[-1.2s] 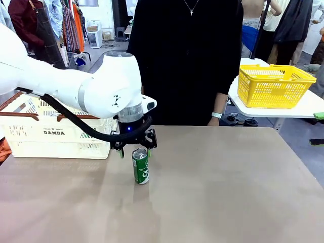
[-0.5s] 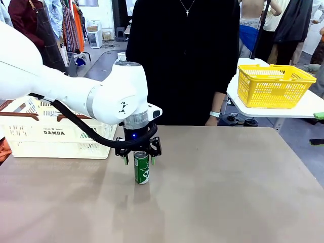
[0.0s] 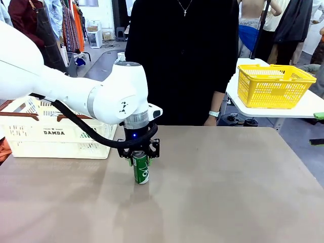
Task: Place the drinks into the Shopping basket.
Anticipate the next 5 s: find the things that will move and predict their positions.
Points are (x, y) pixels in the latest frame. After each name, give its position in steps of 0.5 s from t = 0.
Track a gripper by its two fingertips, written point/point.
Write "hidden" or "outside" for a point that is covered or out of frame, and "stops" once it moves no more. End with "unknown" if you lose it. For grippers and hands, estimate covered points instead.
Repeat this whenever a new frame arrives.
green soda can: (141, 167) (140, 162) (115, 114) (75, 75) (55, 73) (47, 79) (40, 84) (37, 98) (36, 111) (40, 121) (53, 143)
robot's left gripper: (149, 163)/(132, 162) (149, 162)/(134, 162) (129, 115)/(113, 116) (83, 65)/(66, 68) (60, 68)/(45, 73) (62, 69)/(48, 75) (54, 81)/(39, 83) (38, 91)/(23, 90) (43, 110)/(29, 109) (44, 109)/(29, 109) (47, 106)/(26, 105)

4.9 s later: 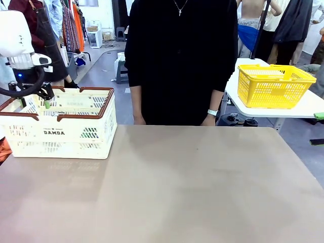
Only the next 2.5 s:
green soda can: (49, 141) (57, 145) stops
robot's left gripper: (47, 107)/(26, 105) (49, 101)/(28, 101) (31, 87)/(17, 98) outside stops

